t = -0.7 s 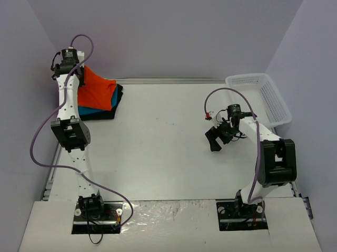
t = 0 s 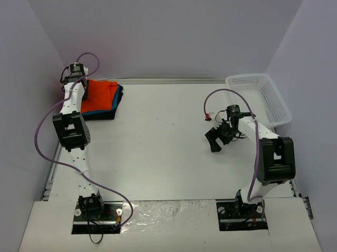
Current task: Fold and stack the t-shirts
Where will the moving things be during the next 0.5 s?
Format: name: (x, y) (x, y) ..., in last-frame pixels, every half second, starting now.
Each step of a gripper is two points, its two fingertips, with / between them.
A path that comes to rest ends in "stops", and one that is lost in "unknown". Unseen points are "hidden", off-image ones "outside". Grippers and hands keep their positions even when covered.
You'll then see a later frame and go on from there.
robot's left gripper: (72, 98)/(80, 99) (46, 86)/(58, 86)
robot's right gripper: (212, 151)/(222, 140) (211, 145)/(223, 133)

